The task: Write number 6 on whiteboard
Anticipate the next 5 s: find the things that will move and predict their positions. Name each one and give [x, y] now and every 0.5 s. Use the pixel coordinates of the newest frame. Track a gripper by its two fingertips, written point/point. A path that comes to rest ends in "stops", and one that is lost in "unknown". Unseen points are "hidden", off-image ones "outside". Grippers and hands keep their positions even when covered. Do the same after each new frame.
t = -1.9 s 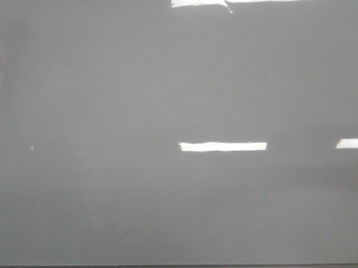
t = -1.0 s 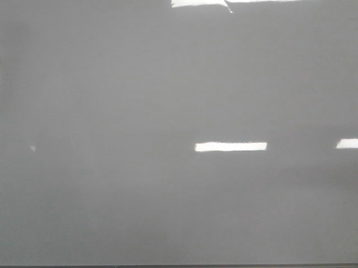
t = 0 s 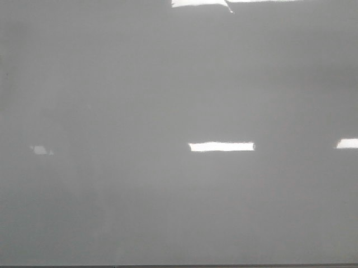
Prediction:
whiteboard marker with red magnet: hidden hidden hidden hidden hidden hidden hidden [2, 8] [77, 32] [163, 57] [184, 59]
left gripper: outside outside outside outside outside outside outside outside outside [133, 105]/[145, 89] [149, 109]/[163, 95]

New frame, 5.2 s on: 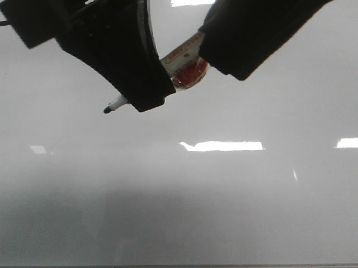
whiteboard marker with red magnet: [187, 57] [191, 59] [233, 52] [329, 4] [287, 6] [256, 15] [244, 36] [257, 39] [297, 21] [310, 19] [288, 17]
left gripper: [152, 107]/[166, 92] [150, 102]/[164, 87] [136, 70]/[151, 54] outside outside outside outside outside [95, 35]/[111, 18] [244, 67]/[266, 44] [271, 77]/[296, 49]
right gripper: [232, 73]/[206, 47] [230, 60]/[205, 35] [245, 64]/[220, 39] outside outside [277, 21]/[270, 11] [268, 45]/[259, 33] [294, 50]/[283, 34] [350, 32]/[337, 12] outside outside

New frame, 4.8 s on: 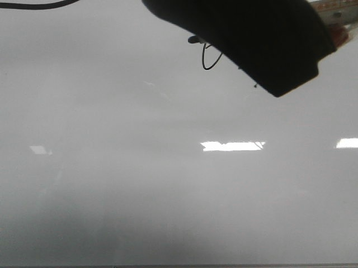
whiteboard marker with red magnet: [311, 19] [247, 14] [182, 10] [144, 7] hidden hidden hidden hidden hidden hidden hidden
left gripper: [296, 84]/[323, 53] [227, 65]/[249, 41] [158, 46]/[175, 29] [117, 35]/[130, 21] outside outside outside outside outside outside outside

